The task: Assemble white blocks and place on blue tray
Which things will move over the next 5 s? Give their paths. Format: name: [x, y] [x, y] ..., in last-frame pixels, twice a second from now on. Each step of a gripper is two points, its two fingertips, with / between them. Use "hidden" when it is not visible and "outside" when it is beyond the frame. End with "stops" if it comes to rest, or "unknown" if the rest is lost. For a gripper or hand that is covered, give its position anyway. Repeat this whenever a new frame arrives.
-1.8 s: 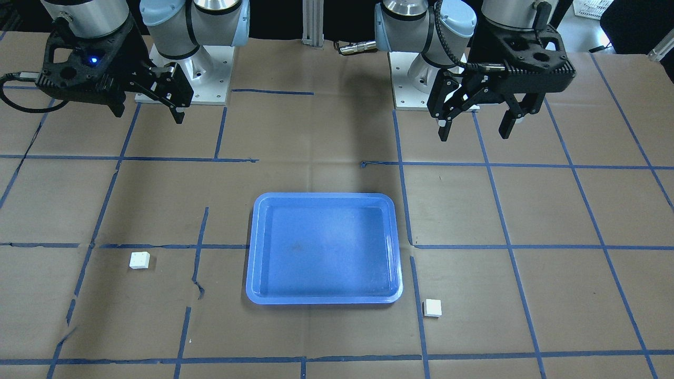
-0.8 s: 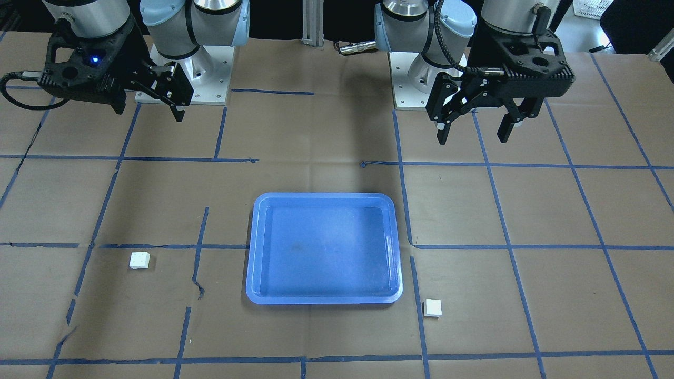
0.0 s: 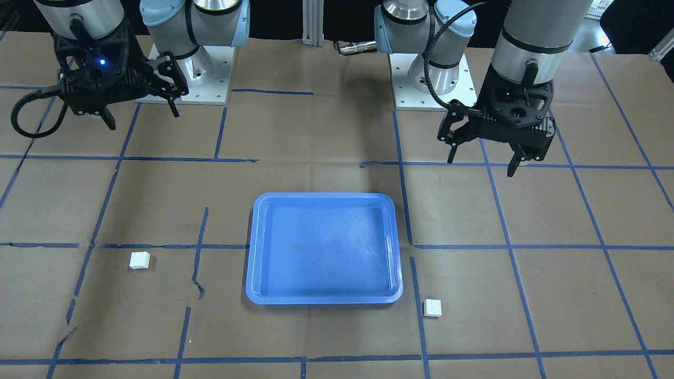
white block: [433, 307] [433, 307] [433, 307] [433, 307] [433, 307] [433, 307] [433, 309] [434, 311] [403, 291] [369, 268] [343, 250]
robot's left gripper: [505, 175]/[451, 162] [490, 240]/[445, 214] [474, 291]/[443, 255] [459, 316]/[443, 276] [447, 325]/[442, 284] [440, 331]/[437, 291] [439, 329]/[437, 294] [439, 321]/[438, 305] [441, 309]/[438, 292] [386, 282]/[384, 266] [343, 255]/[343, 241]
robot's right gripper: [175, 115]/[117, 126] [137, 122]/[87, 155] [62, 138]/[31, 183] [50, 171]/[28, 218] [74, 204]/[61, 249] [106, 240]/[99, 282] [130, 248]/[124, 288] [137, 245]/[132, 284] [146, 239]/[142, 276] [142, 240]/[138, 275] [143, 245]/[139, 271]

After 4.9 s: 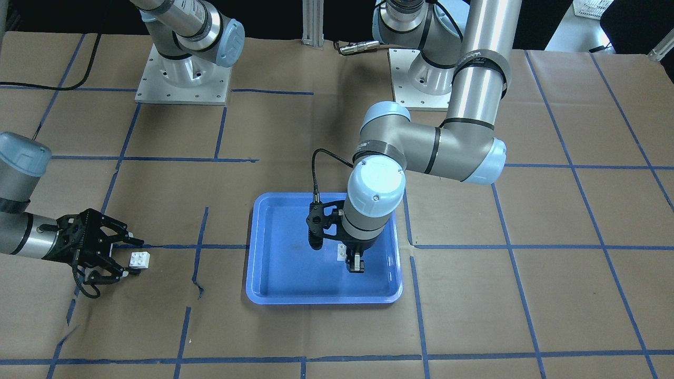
white block: [344, 252] [341, 246] [337, 241] stops
white block: [139, 260] [131, 260] [123, 260] [125, 255] [150, 238] [219, 236] [258, 234] [295, 231] [310, 233] stops
robot's left gripper: [351, 260]/[350, 246] [339, 248]/[339, 234] [340, 246]/[339, 230] [349, 242]/[345, 205] [386, 197]/[378, 158] [416, 176]/[402, 135] [467, 158]/[433, 123] [487, 152]/[435, 133] [492, 144]/[437, 141] stops
robot's right gripper: [143, 243]/[139, 272] [142, 252]/[140, 268] [128, 256]/[125, 272] [122, 251]/[116, 267] [156, 234]/[151, 249] [221, 230]/[217, 245] [283, 226]/[280, 241] [311, 226]/[308, 240] [313, 228]/[310, 241] stops

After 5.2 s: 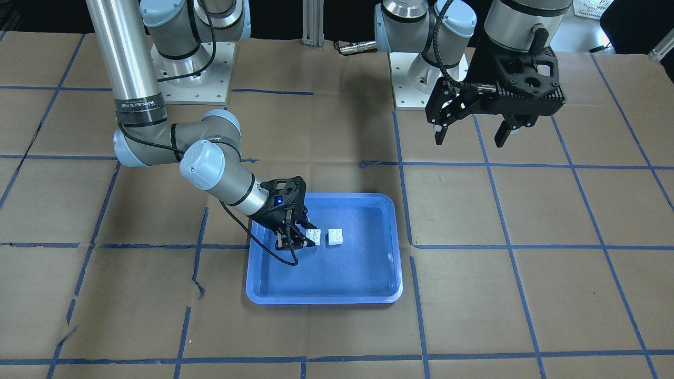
robot's right gripper: [315, 231]/[313, 244] [320, 234]/[318, 247] [323, 236]/[321, 249] [320, 234]/[319, 247] [321, 232]/[320, 245] [324, 231]/[323, 244] [325, 230]/[323, 243] [325, 230]/[323, 243] [324, 225]/[322, 247] [323, 218]/[319, 251] [323, 218]/[318, 251]

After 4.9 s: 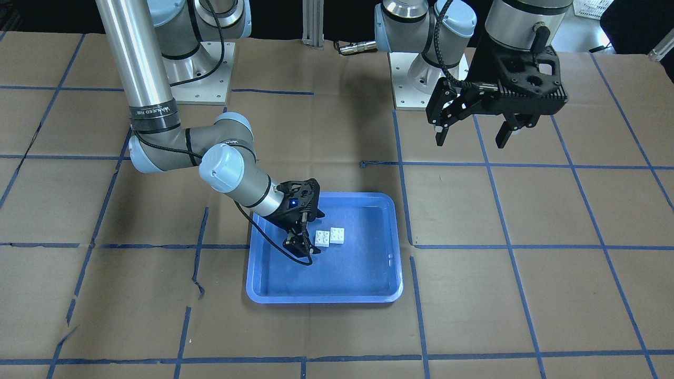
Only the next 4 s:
robot's right gripper: [323, 218]/[319, 251] [320, 219]/[316, 252] [310, 217]/[303, 251] [280, 212]/[268, 247] [233, 195]/[210, 232] [175, 176]/[129, 203] [134, 145]/[73, 152] [148, 133]/[90, 124] [177, 133]/[122, 123]

